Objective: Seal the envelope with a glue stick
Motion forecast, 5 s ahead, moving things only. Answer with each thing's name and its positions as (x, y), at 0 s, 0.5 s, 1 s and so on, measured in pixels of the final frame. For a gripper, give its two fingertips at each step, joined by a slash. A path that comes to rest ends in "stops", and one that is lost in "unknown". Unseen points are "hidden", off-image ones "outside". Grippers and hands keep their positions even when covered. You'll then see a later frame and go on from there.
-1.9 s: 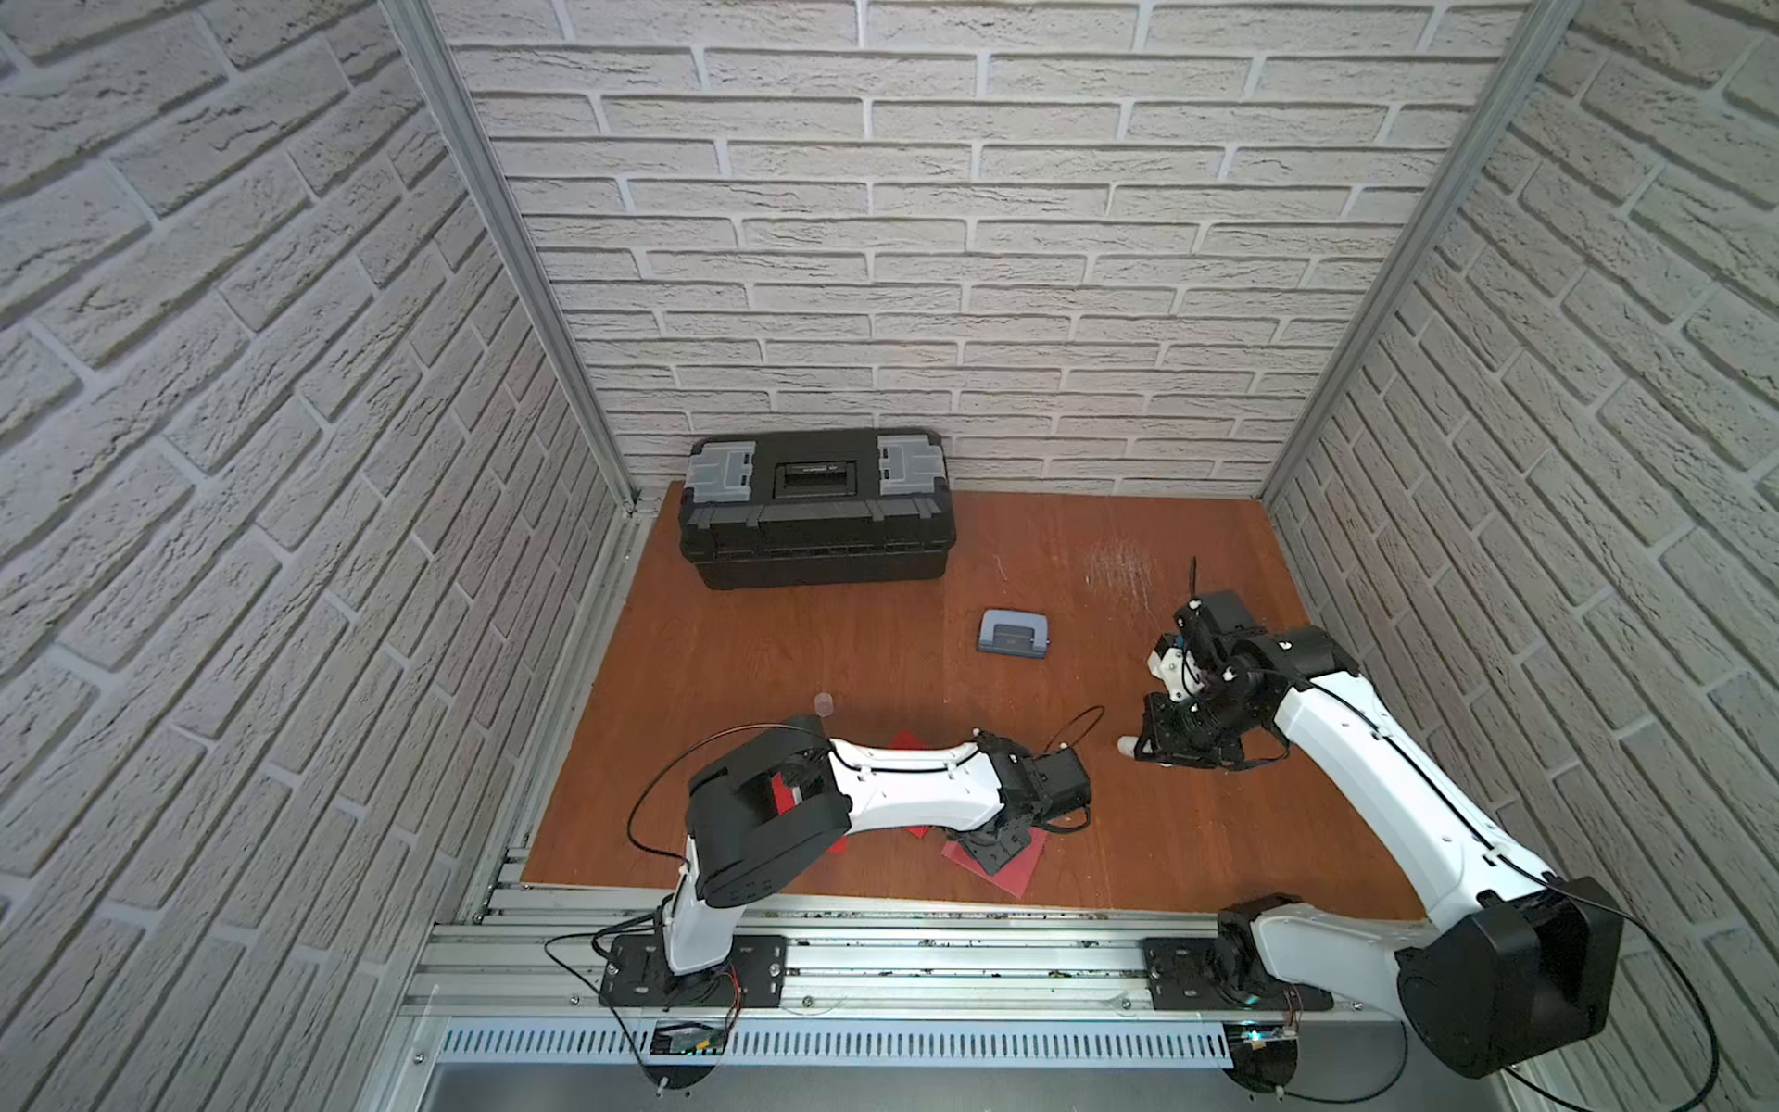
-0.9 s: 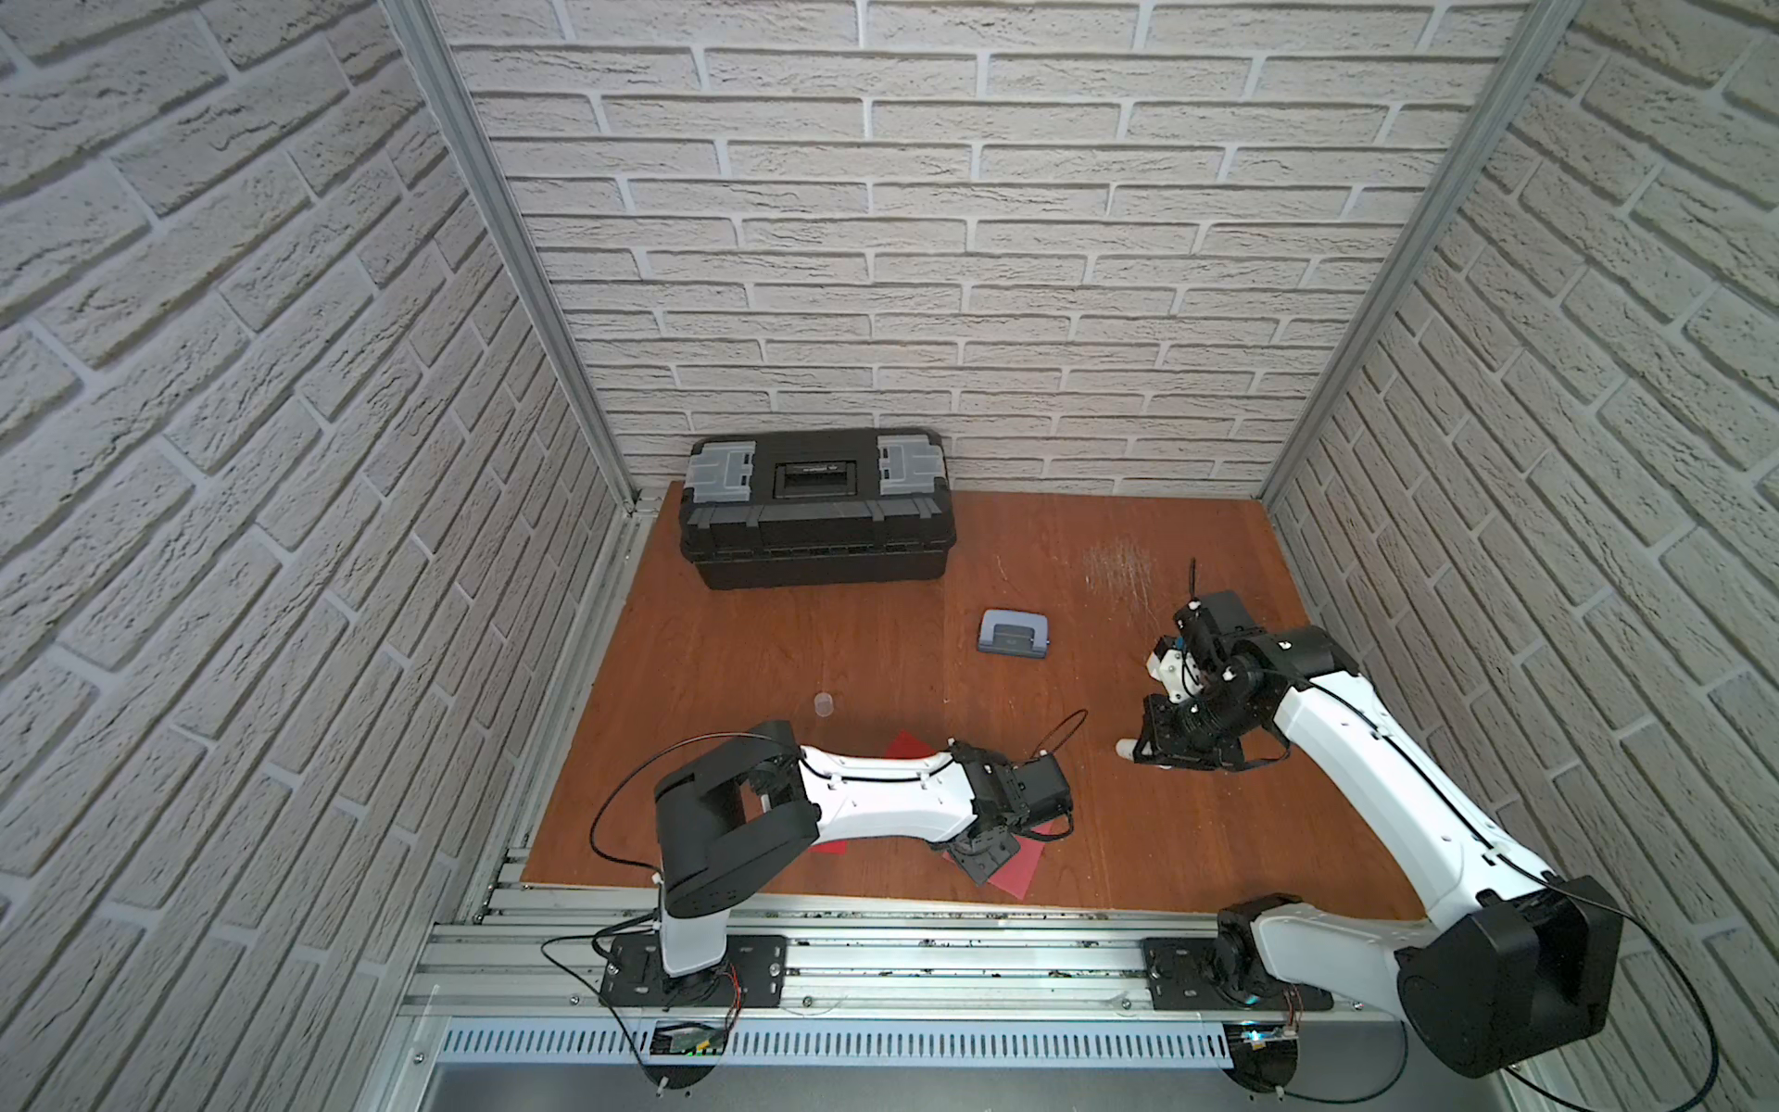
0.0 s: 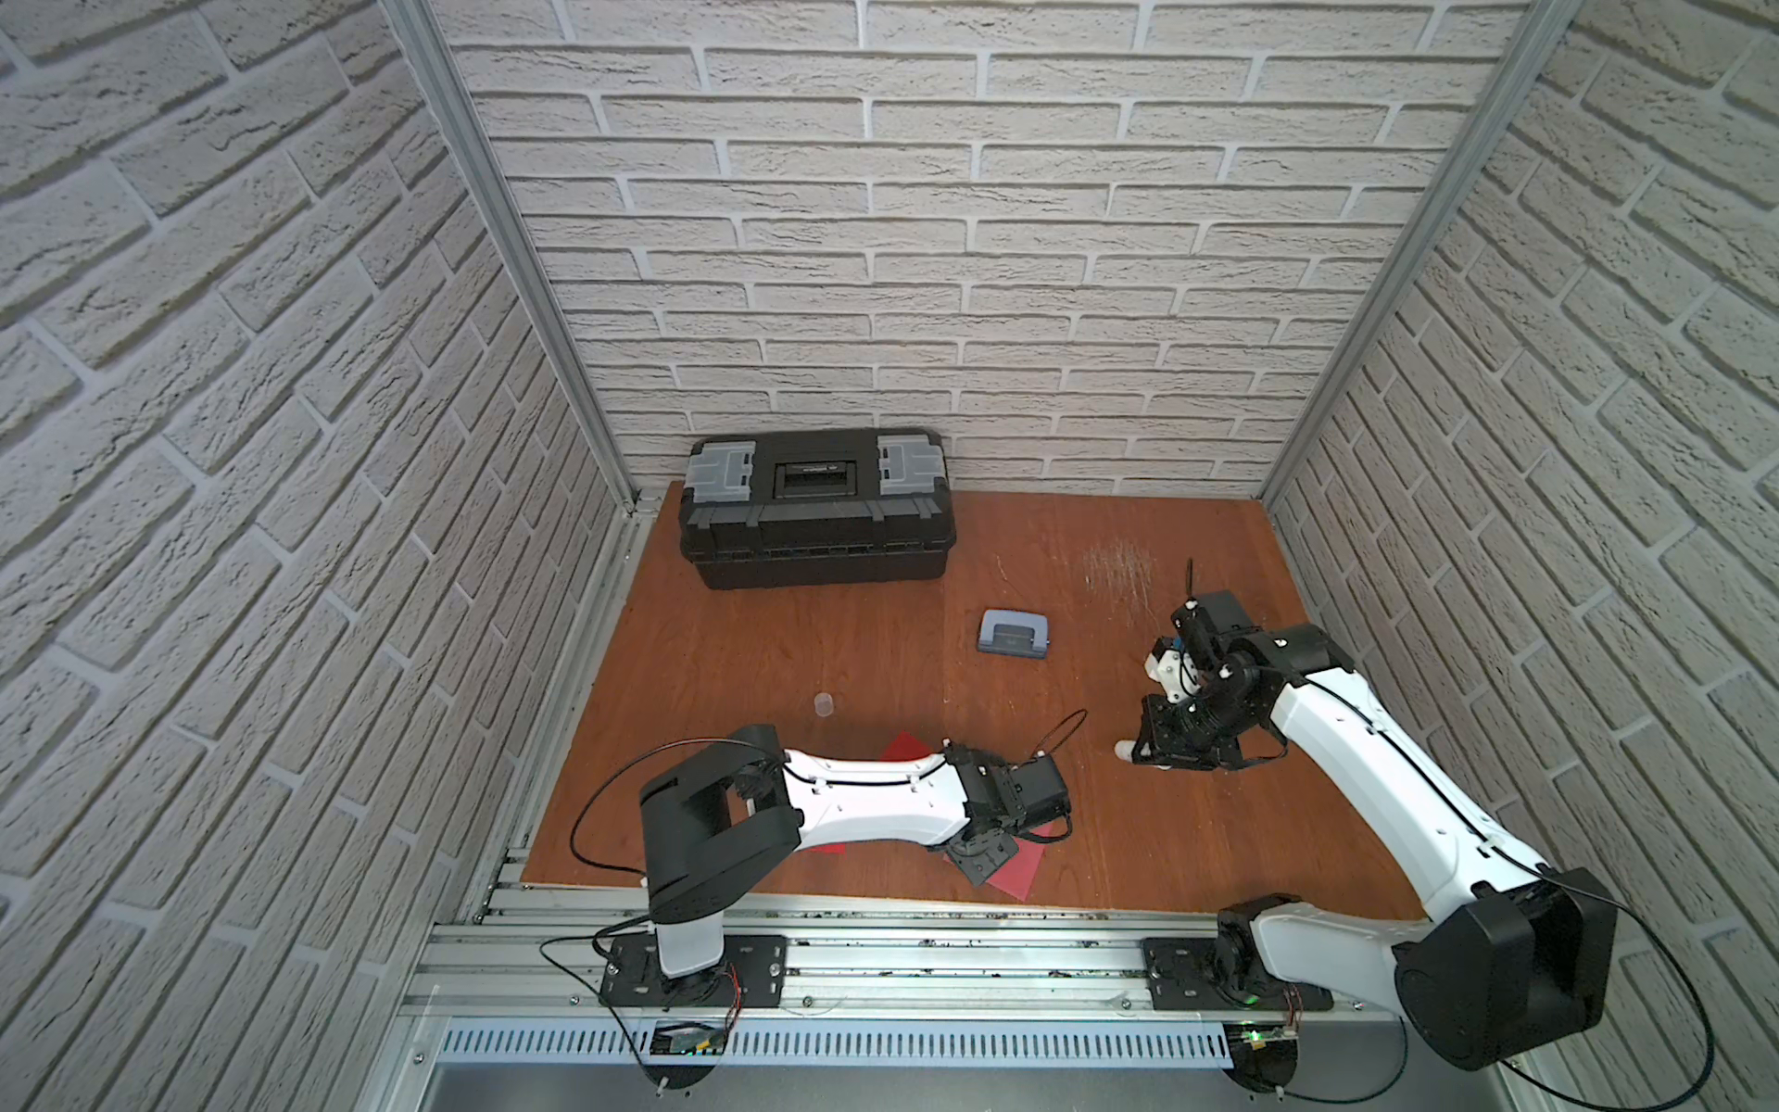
white glue stick: (1140, 751) (1140, 751) (1140, 751) (1140, 751) (1140, 751) (1139, 748) (1126, 729) (1095, 668) (1093, 576) (1081, 538) (1063, 540)
robot's left gripper: (964, 839)/(968, 844) (963, 843)/(967, 848) (972, 796)/(978, 801) (985, 793)/(989, 797) (990, 787)/(993, 790) (988, 785)/(991, 788) (996, 750)/(1006, 757) (1009, 658)/(1038, 664) (1010, 583)/(1045, 579) (1046, 562)/(1076, 565) (1045, 553)/(1076, 558)
robot's right gripper: (1134, 756)/(1149, 760) (1134, 758)/(1149, 761) (1134, 758)/(1149, 761) (1134, 758)/(1149, 761) (1135, 758)/(1150, 762) (1134, 758)/(1150, 762) (1124, 740)/(1139, 743) (1089, 670)/(1101, 671) (1090, 579)/(1100, 572) (1076, 553)/(1086, 541) (1061, 566)/(1071, 552)

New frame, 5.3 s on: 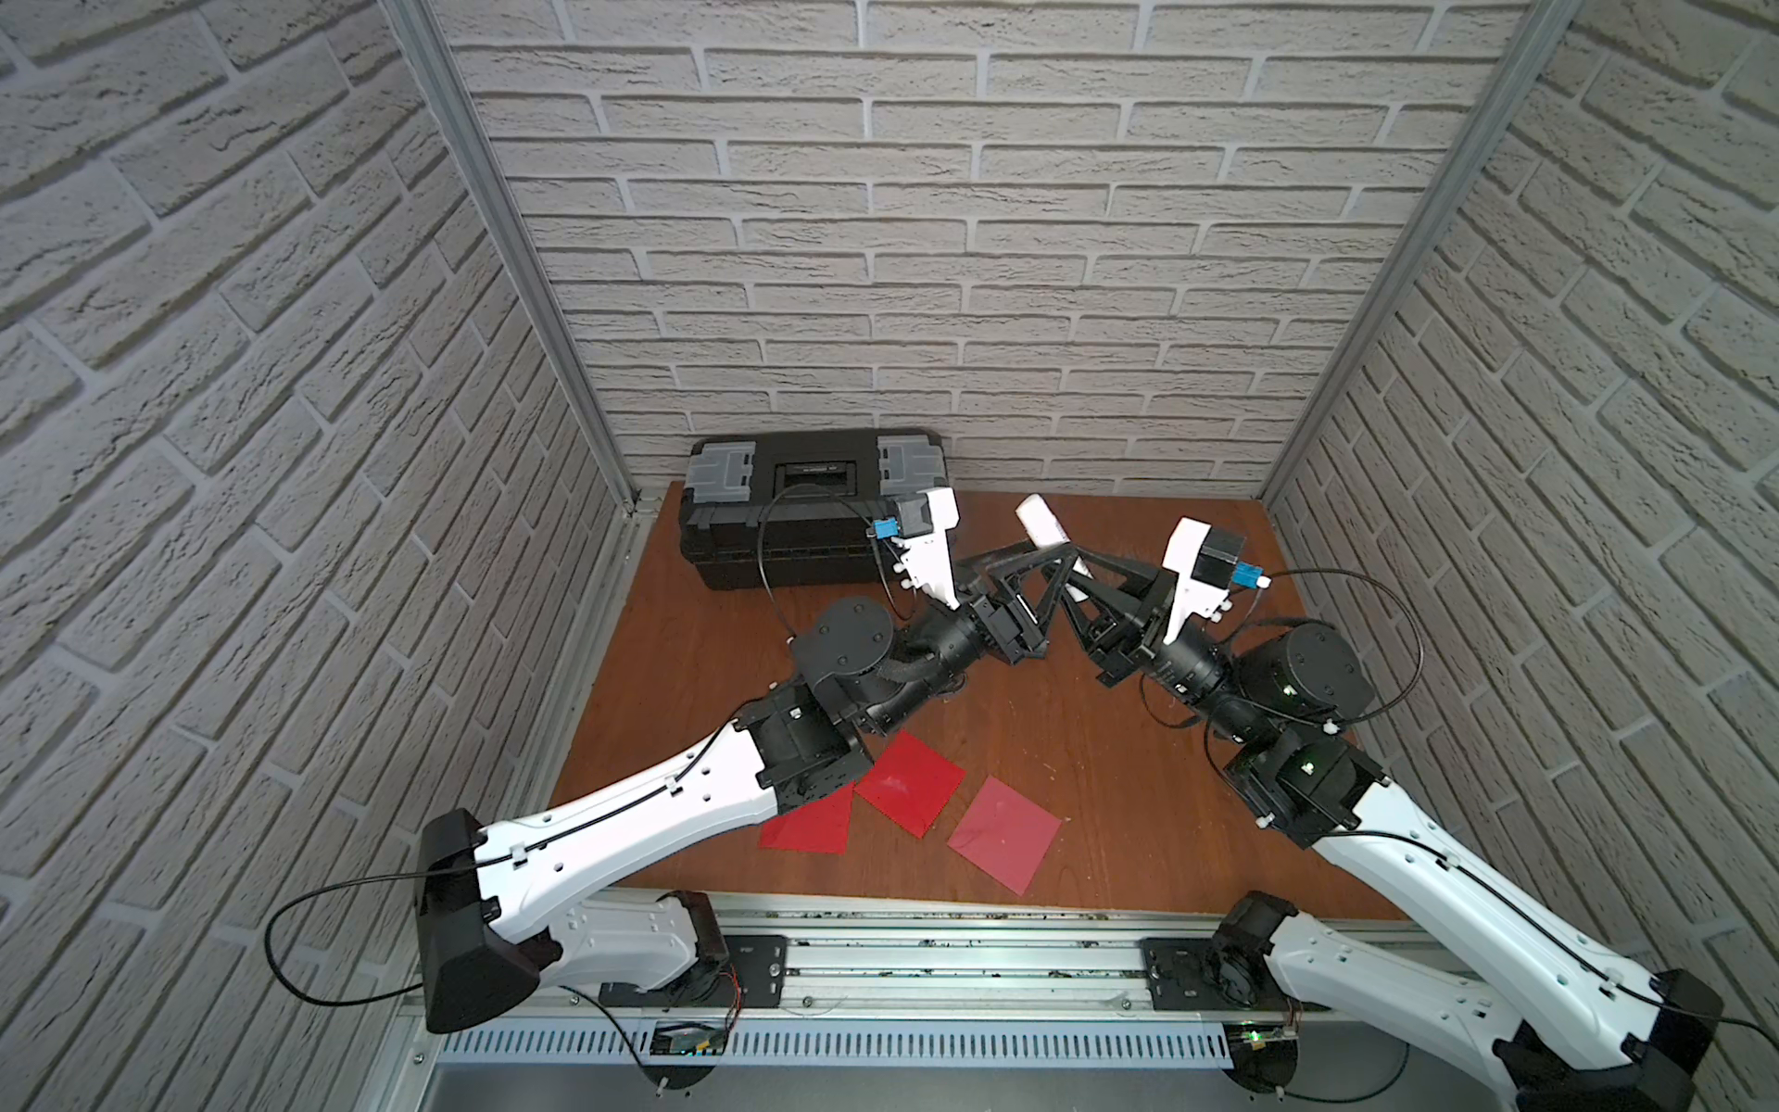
white glue stick: (1054, 548) (1050, 551) (1037, 549) (1007, 535) (1008, 529) stops
robot's left gripper: (1039, 544)/(1071, 549) (1039, 537)/(1060, 540) (1033, 540)/(1045, 542) (1007, 519)/(1018, 522) (1010, 515)/(1021, 519) stops
robot's right gripper: (1054, 573)/(1064, 559) (1047, 582)/(1057, 566) (1042, 595)/(1058, 566) (1064, 577)/(1056, 559) (1036, 576)/(1021, 571) (1046, 582)/(1030, 575) (1047, 574)/(1035, 568) (1050, 573)/(1047, 563) (1046, 577)/(1058, 557) (1108, 596)/(1106, 563) (1055, 577)/(1040, 578)

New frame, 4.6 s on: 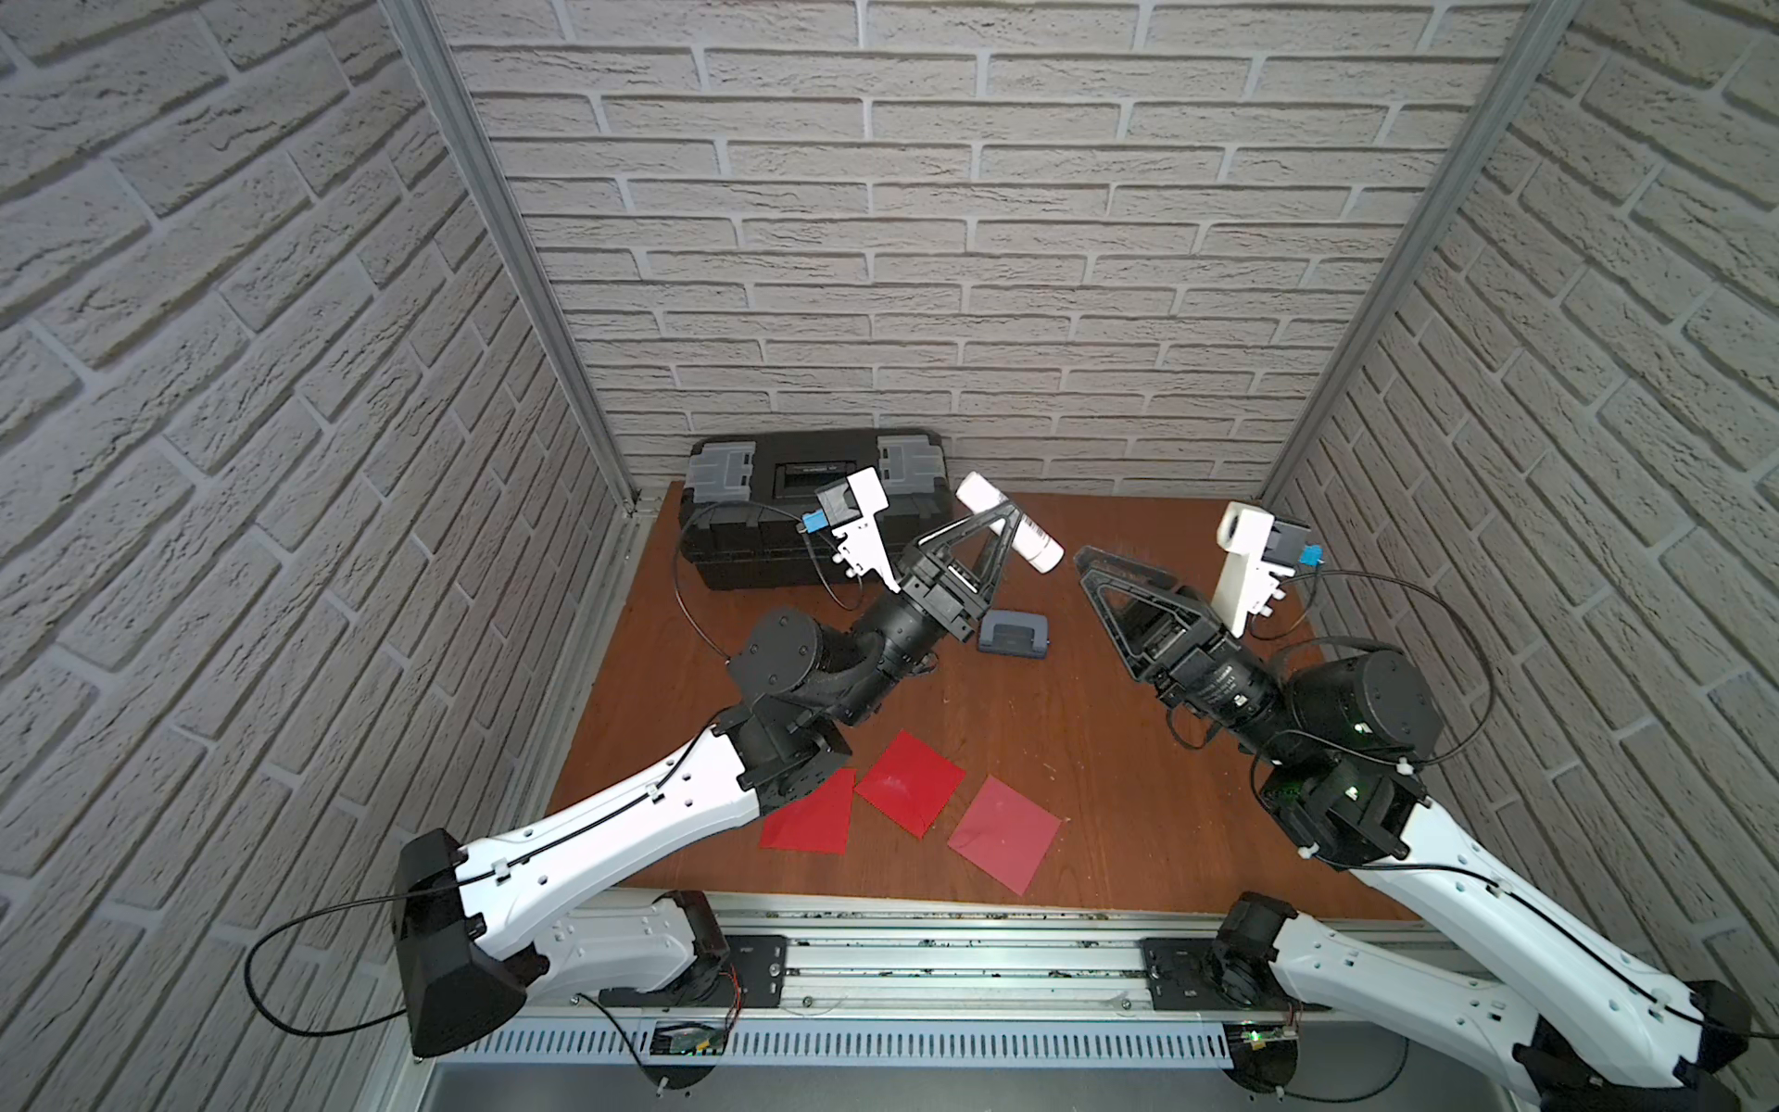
robot's right gripper: (1095, 589)/(1084, 567) (1051, 574)/(1036, 576) (1070, 563)/(1057, 565) (1059, 564)/(1052, 565) (1062, 582)/(1070, 564) (1076, 609)/(1105, 555) (1103, 577)/(1088, 573) (1065, 564)/(1053, 572) (1073, 553)/(1064, 558) (1071, 568)/(1077, 554) (1079, 608)/(1101, 568)

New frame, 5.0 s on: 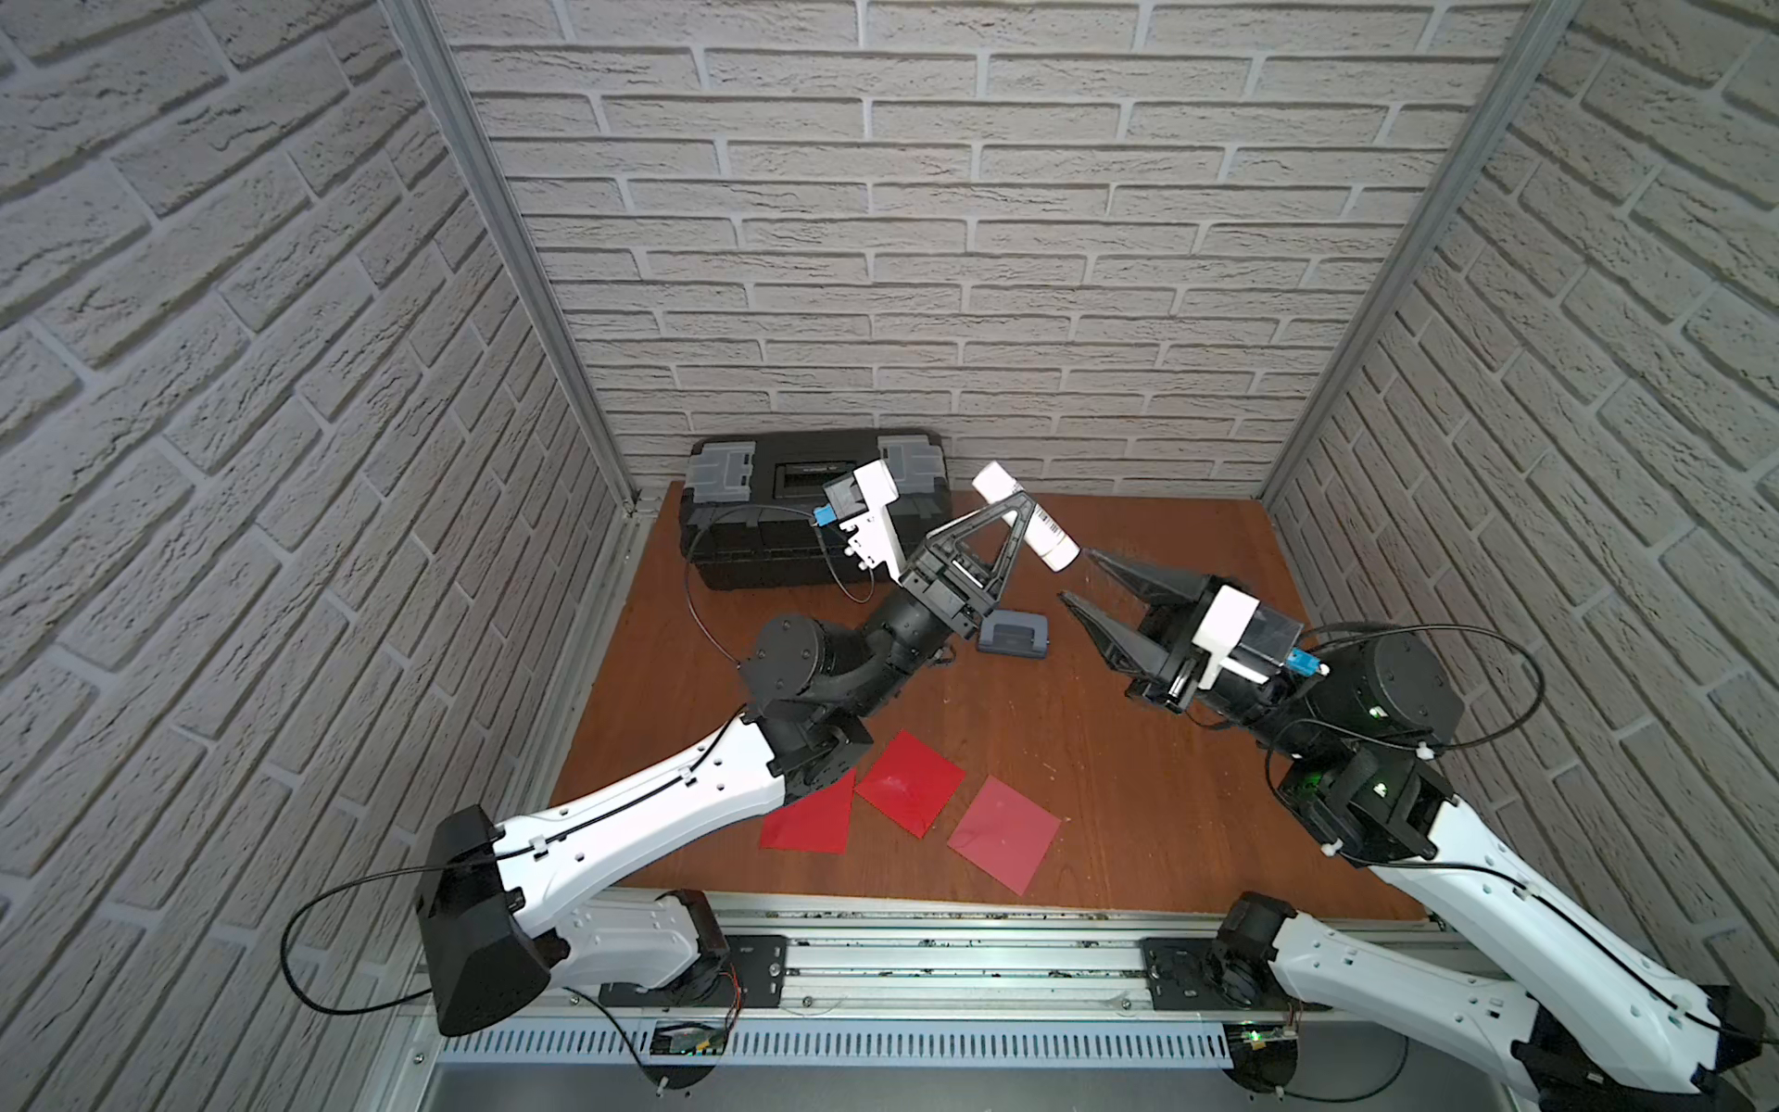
white glue stick: (1026, 517) (1031, 517) (1034, 520) (1039, 520) (1041, 519) (1032, 514) (1025, 512) (1019, 514) (1017, 514) (1023, 521) (1052, 557)
robot's left gripper: (1025, 495)/(1027, 497) (1029, 500)/(1034, 500) (1034, 501)/(1038, 502) (1038, 503)/(1042, 503) (1040, 503)/(1043, 503) (1032, 497)/(1035, 497) (1026, 498)/(1029, 498) (1019, 500)/(1022, 500) (1018, 500)/(1022, 500) (1017, 502)/(1023, 502) (937, 554)/(962, 551)
robot's right gripper: (1072, 606)/(1094, 567) (1102, 587)/(1091, 581) (1075, 572)/(1060, 578) (1074, 562)/(1064, 568) (1077, 573)/(1082, 564) (1039, 574)/(1069, 534) (1032, 549)/(1058, 517) (1030, 551)/(1054, 521) (1025, 550)/(1046, 523) (1030, 544)/(1046, 525) (1086, 573)/(1102, 557)

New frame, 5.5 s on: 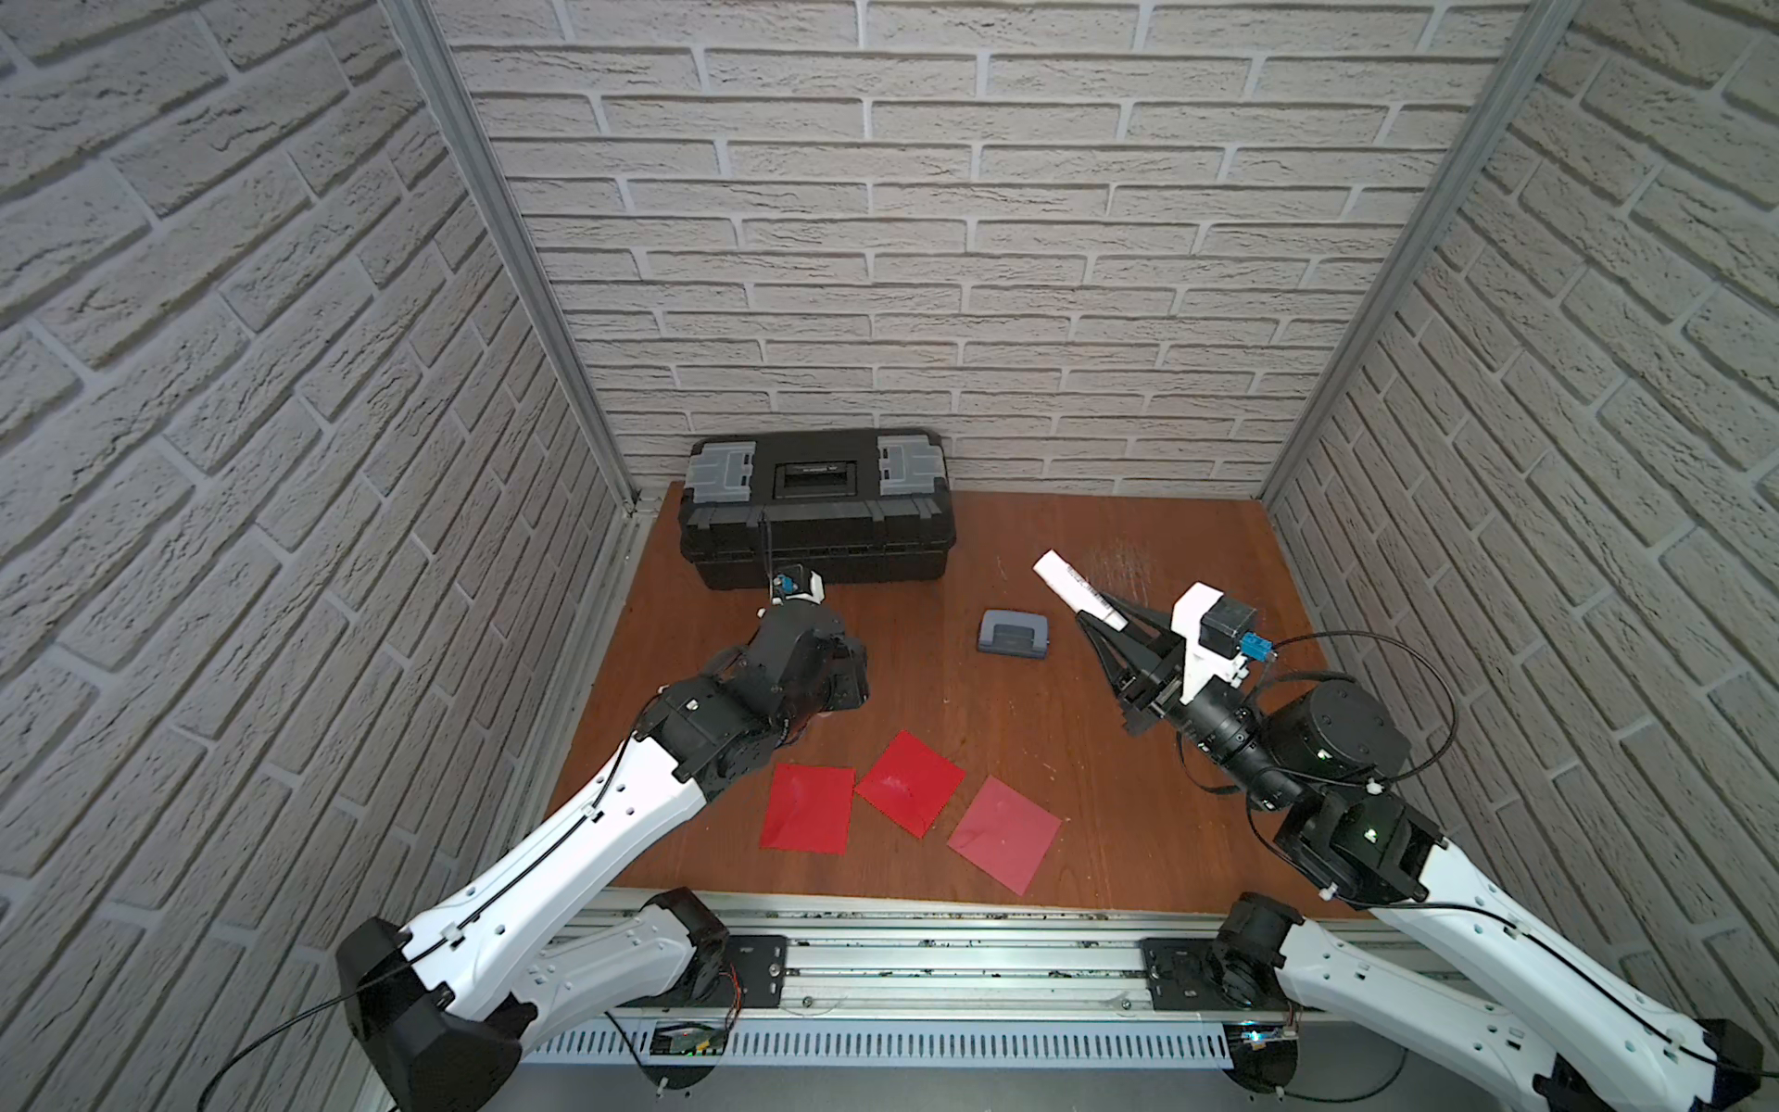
white glue stick: (1081, 592) (1085, 607) (1080, 612) (1071, 612) (1073, 612) (1073, 612) (1073, 612) (1071, 612) (1077, 613) (1073, 616) (1051, 628)
small translucent cap: hidden hidden hidden (823, 703) (823, 703) hidden hidden hidden hidden (867, 620) (884, 609)
robot's left gripper: (822, 659)/(861, 653) (776, 714)/(813, 708) (804, 703)/(836, 699) (812, 704)/(833, 701) (817, 702)/(837, 700) (820, 702)/(834, 701) (823, 683)/(837, 681) (833, 656)/(847, 654) (830, 637)/(845, 635) (844, 633)/(858, 631) (873, 611)/(885, 612)
robot's right gripper: (1085, 620)/(1099, 606) (1087, 634)/(1101, 620) (1083, 636)/(1097, 623) (1074, 634)/(1087, 622) (1077, 634)/(1090, 622) (1077, 635)/(1090, 622) (1075, 636)/(1089, 624) (1073, 635)/(1086, 622) (1084, 635)/(1096, 623) (1085, 636)/(1097, 623) (1059, 654)/(1069, 637)

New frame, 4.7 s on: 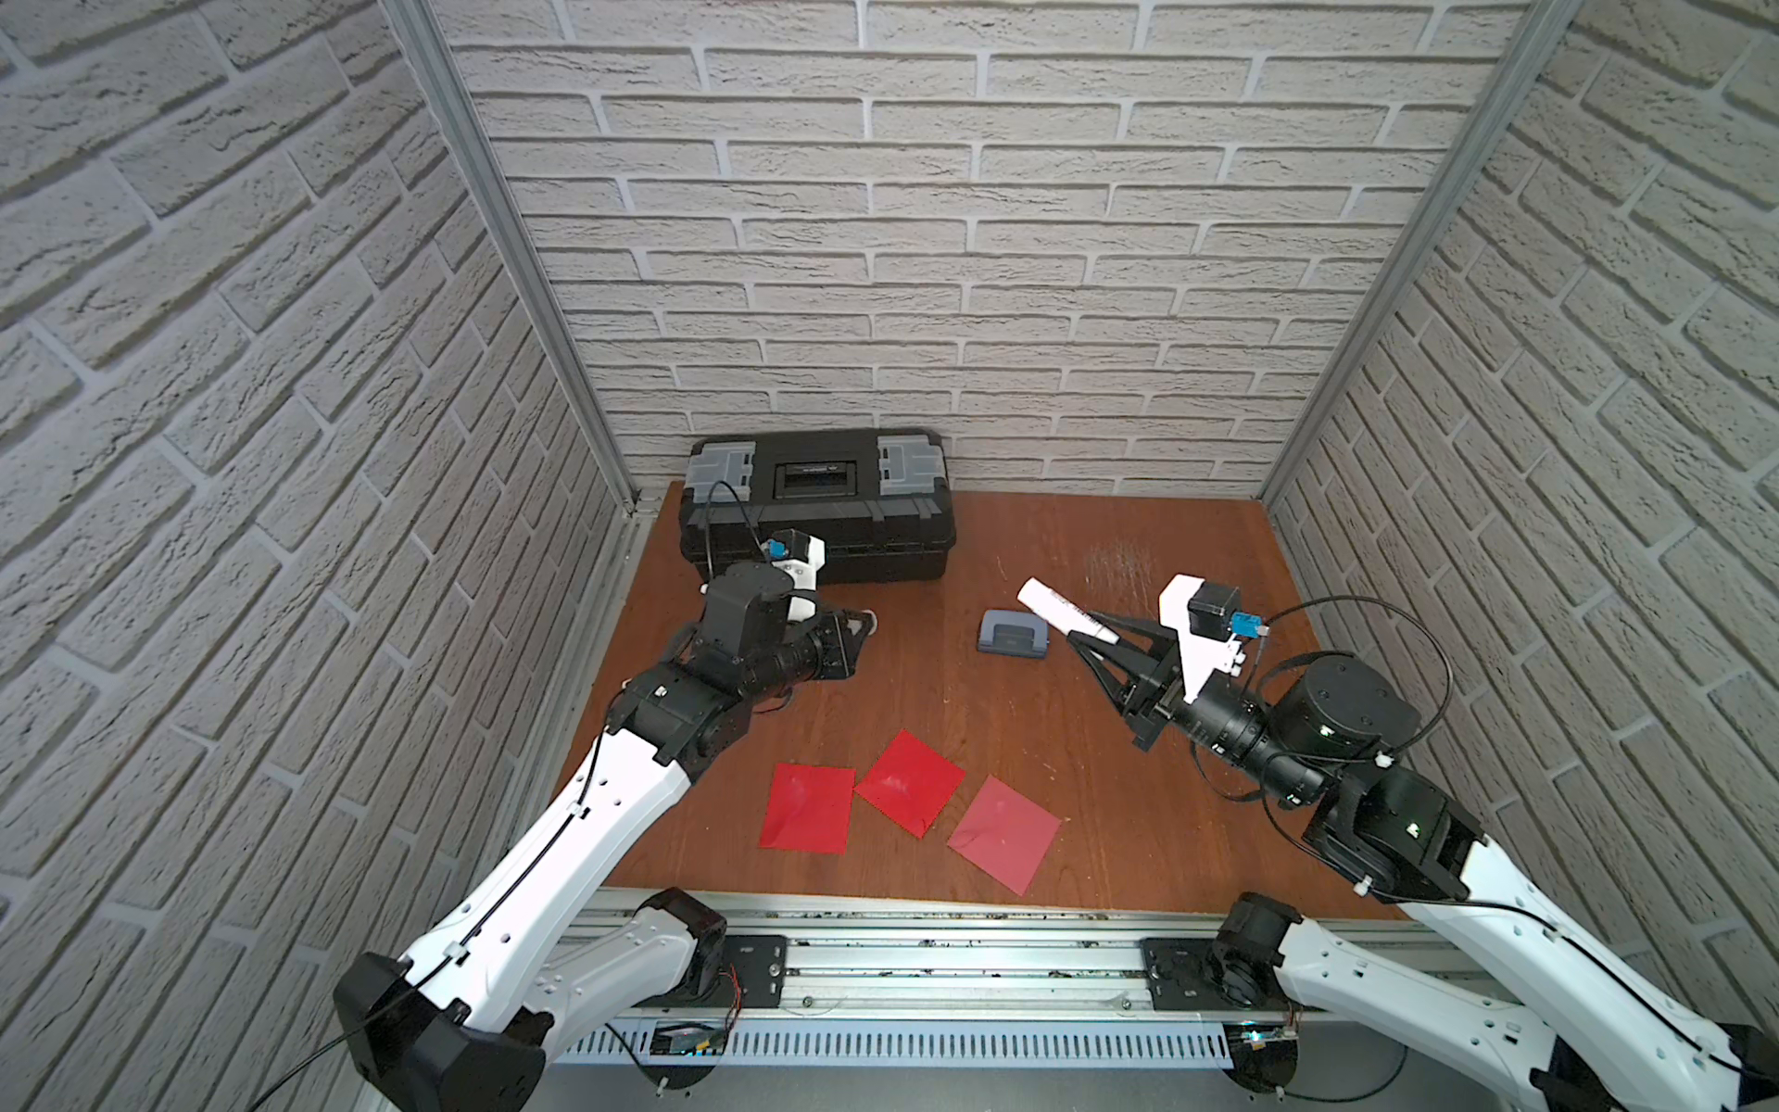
white glue stick: (1067, 617) (1041, 633) (1023, 629) (1010, 618) (996, 627) (998, 637) (1015, 669) (1023, 684) (1021, 677) (1020, 680) (1020, 692)
small translucent cap: (867, 620) (894, 601) (908, 598) (910, 613) (916, 616) (919, 622) (941, 656) (959, 673) (966, 666) stops
robot's left gripper: (856, 622)/(869, 622) (884, 599)/(894, 603) (900, 589)/(905, 599) (909, 606)/(909, 621) (906, 608)/(906, 624) (915, 612)/(914, 629) (934, 642)/(933, 659) (958, 664)/(957, 680) (967, 652)/(968, 667) (970, 645)/(972, 660) (864, 611)/(899, 637)
robot's right gripper: (1075, 641)/(1086, 626) (1051, 662)/(1058, 643) (1058, 667)/(1059, 642) (1021, 643)/(1020, 618) (1030, 663)/(1028, 637) (1021, 669)/(1020, 643) (1041, 705)/(1040, 677) (1054, 726)/(1053, 698) (1038, 708)/(1038, 681) (1034, 701)/(1035, 674) (1044, 738)/(1052, 722)

